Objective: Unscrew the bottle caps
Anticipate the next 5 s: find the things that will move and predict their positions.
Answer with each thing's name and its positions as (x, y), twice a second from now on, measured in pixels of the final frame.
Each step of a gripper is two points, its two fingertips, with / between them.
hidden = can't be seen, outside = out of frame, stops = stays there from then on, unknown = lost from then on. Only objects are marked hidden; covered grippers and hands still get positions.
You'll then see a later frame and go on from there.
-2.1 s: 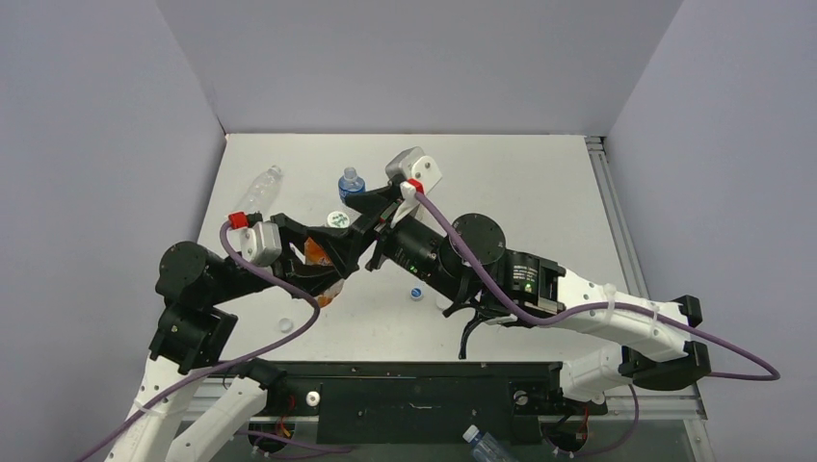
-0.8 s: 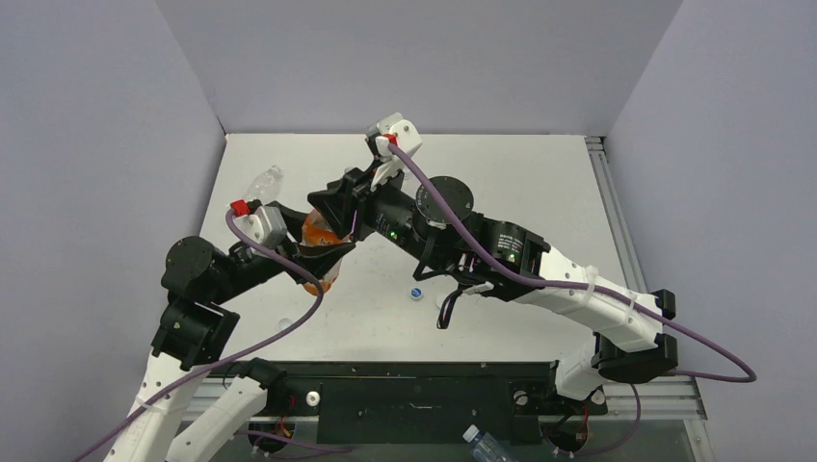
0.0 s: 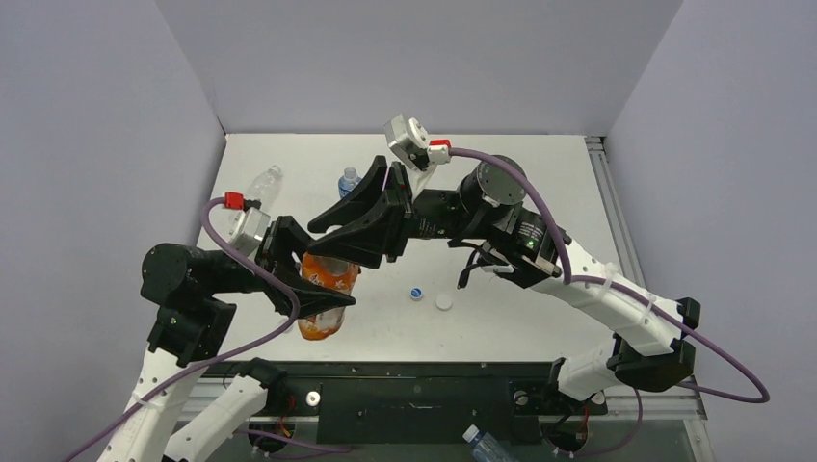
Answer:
orange-labelled bottle: (327, 288) (328, 266) (324, 248) stops
white cap with green print: hidden (333, 222) hidden hidden hidden hidden hidden (327, 197) hidden hidden hidden
left gripper: (356, 301)/(332, 258) (360, 275)/(332, 240) (359, 247)/(331, 220) (358, 244)/(331, 219) (357, 242)/(331, 217) (358, 243)/(330, 218) (358, 246)/(330, 219) (358, 246)/(329, 219) (357, 241)/(329, 217) stops
right gripper: (306, 249)/(308, 226) (336, 212)/(363, 171) (303, 203)/(329, 190) (305, 195)/(329, 184) (305, 189)/(328, 179) (311, 189)/(338, 173) (318, 191)/(352, 165) (322, 190)/(363, 157) (309, 190)/(346, 165) (298, 191)/(330, 174) (296, 187)/(321, 176)

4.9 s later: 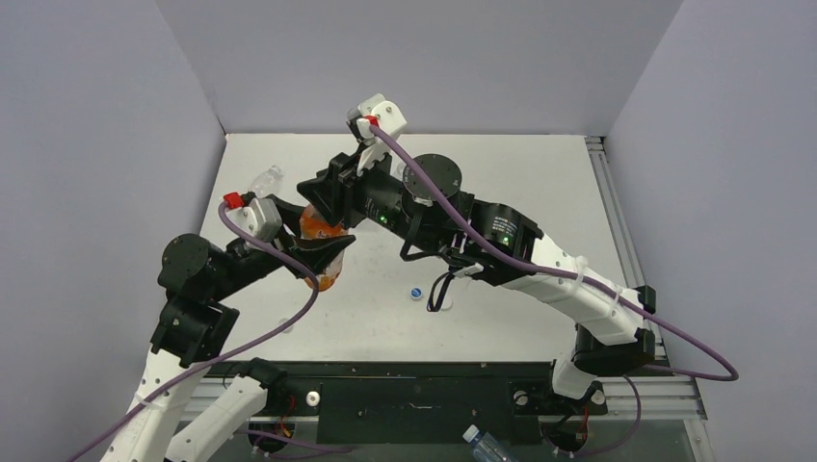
orange-labelled bottle: (322, 243) (327, 248) (322, 266) (319, 270) (322, 249) (322, 246) (325, 259) (318, 286) (319, 270) (321, 254) (323, 253)
left gripper: (356, 237)/(328, 214) (359, 244)/(331, 219) (353, 272)/(325, 235) (352, 279)/(322, 238) (357, 250)/(326, 221) (357, 245)/(327, 218) (360, 260)/(329, 228) (349, 299)/(322, 254) (352, 277)/(323, 239) (355, 254)/(325, 224) (356, 252)/(326, 223)
right gripper: (296, 186)/(322, 176) (297, 193)/(315, 177) (298, 220)/(305, 183) (300, 224)/(314, 174) (300, 192)/(338, 156) (294, 190)/(315, 176) (296, 206)/(309, 187) (296, 249)/(290, 225) (297, 219)/(317, 187) (297, 191)/(341, 151) (297, 195)/(326, 167)

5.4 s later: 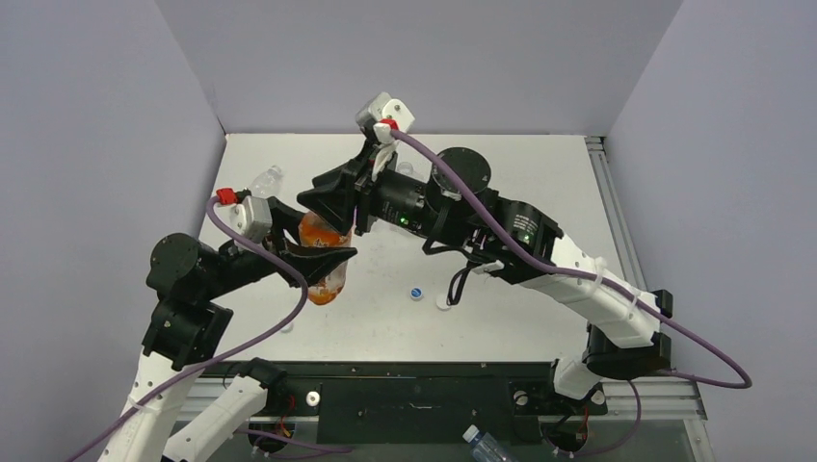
orange-labelled bottle: (324, 253) (320, 286) (317, 277) (317, 262) (318, 249) (322, 259) (326, 274) (320, 272) (324, 255) (323, 254) (328, 264)
white cap with green print: hidden (324, 236) (317, 228) hidden hidden hidden (332, 220) (321, 217) (327, 203) hidden hidden
left gripper: (357, 251)/(328, 222) (350, 300)/(322, 255) (350, 288)/(320, 246) (351, 266)/(321, 233) (354, 245)/(323, 221) (356, 262)/(326, 230) (358, 284)/(328, 243) (352, 281)/(322, 241) (356, 257)/(326, 227) (358, 255)/(327, 226) (361, 267)/(331, 236)
right gripper: (296, 198)/(313, 180) (299, 253)/(294, 227) (318, 233)/(330, 184) (307, 211)/(327, 174) (286, 193)/(309, 179) (291, 212)/(304, 194) (296, 237)/(296, 209) (301, 227)/(308, 173) (298, 209)/(331, 166) (293, 206)/(312, 188) (299, 221)/(312, 201)

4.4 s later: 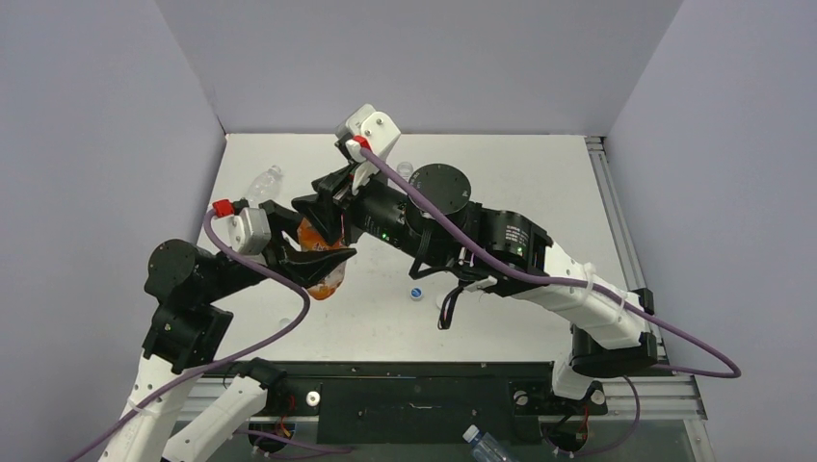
orange-labelled bottle: (322, 251) (327, 262) (326, 264) (324, 264) (323, 253) (324, 251) (331, 273) (327, 273) (323, 260) (323, 252) (324, 251)
left gripper: (357, 251)/(325, 223) (361, 264)/(330, 234) (360, 267)/(330, 236) (357, 267)/(328, 235) (356, 254)/(327, 226) (356, 250)/(328, 225) (363, 278)/(334, 245) (358, 279)/(329, 244) (355, 260)/(326, 232) (356, 249)/(326, 225) (357, 248)/(328, 225)
right gripper: (291, 202)/(313, 184) (297, 217)/(312, 199) (304, 221)/(322, 191) (310, 221)/(335, 178) (292, 191)/(337, 155) (295, 193)/(315, 178) (308, 223)/(317, 204) (312, 233)/(327, 191) (312, 207)/(343, 170) (310, 191)/(346, 165) (307, 191)/(336, 170)

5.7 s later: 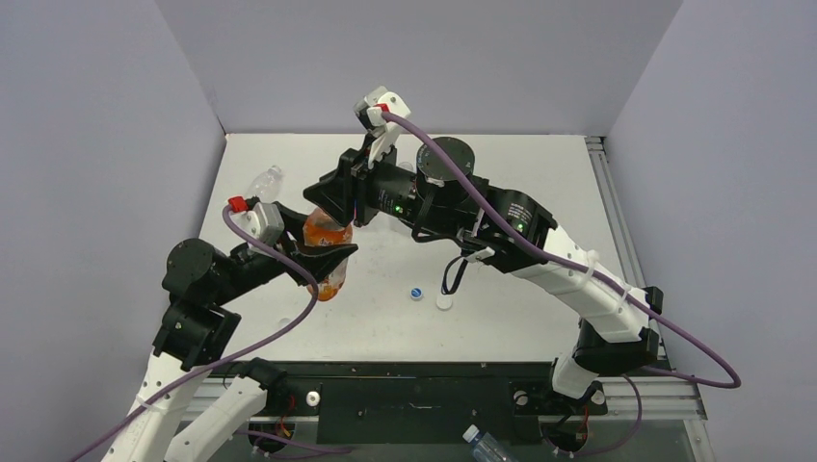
orange-labelled bottle: (327, 250) (330, 276) (328, 267) (324, 247) (324, 246) (328, 253) (337, 271) (336, 263) (336, 259) (344, 260) (386, 251)
white cap with green print: hidden (343, 230) hidden hidden hidden (333, 199) (347, 216) hidden hidden hidden (466, 161)
left gripper: (359, 246)/(331, 223) (361, 285)/(334, 247) (359, 275)/(331, 239) (357, 248)/(328, 221) (357, 241)/(327, 218) (361, 253)/(332, 224) (368, 279)/(339, 242) (367, 269)/(339, 235) (367, 263)/(338, 231) (367, 265)/(341, 229) (363, 275)/(343, 229)
right gripper: (303, 193)/(322, 179) (315, 234)/(321, 212) (314, 219)/(335, 187) (307, 191)/(346, 154) (300, 197)/(321, 179) (309, 209)/(322, 191) (326, 233)/(330, 209) (330, 210)/(351, 178) (327, 200)/(354, 168) (323, 211)/(337, 194) (365, 214)/(384, 199)

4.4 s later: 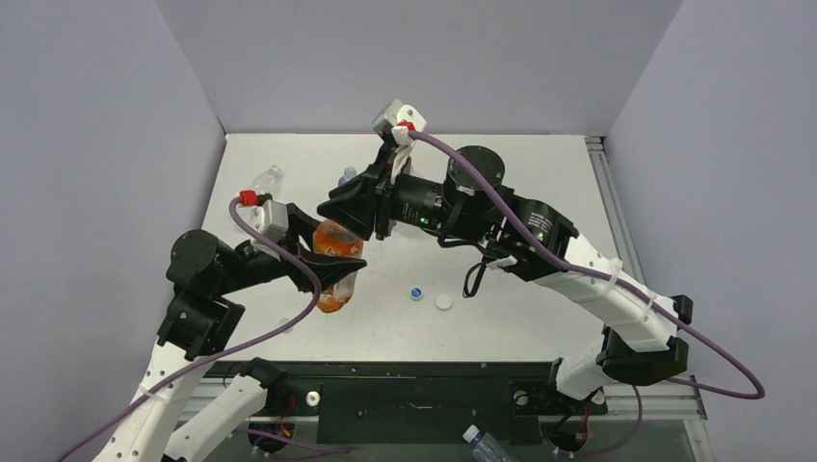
orange-labelled bottle: (336, 260) (365, 259) (446, 228) (447, 216) stops
left gripper: (368, 263)/(338, 231) (366, 272)/(348, 225) (354, 283)/(328, 240) (353, 284)/(326, 242) (352, 276)/(324, 247) (352, 263)/(324, 249) (321, 240)/(303, 219) (311, 251)/(302, 229) (308, 248)/(294, 234) (307, 243)/(290, 239) (309, 235)/(296, 231)
right gripper: (317, 209)/(329, 193) (339, 217)/(360, 198) (438, 204)/(453, 202) (441, 194)/(457, 192) (441, 195)/(477, 194) (447, 193)/(509, 193) (535, 202)/(590, 229) (567, 233)/(615, 270) (564, 239)/(611, 275) (541, 246)/(588, 274) (538, 247)/(587, 275)

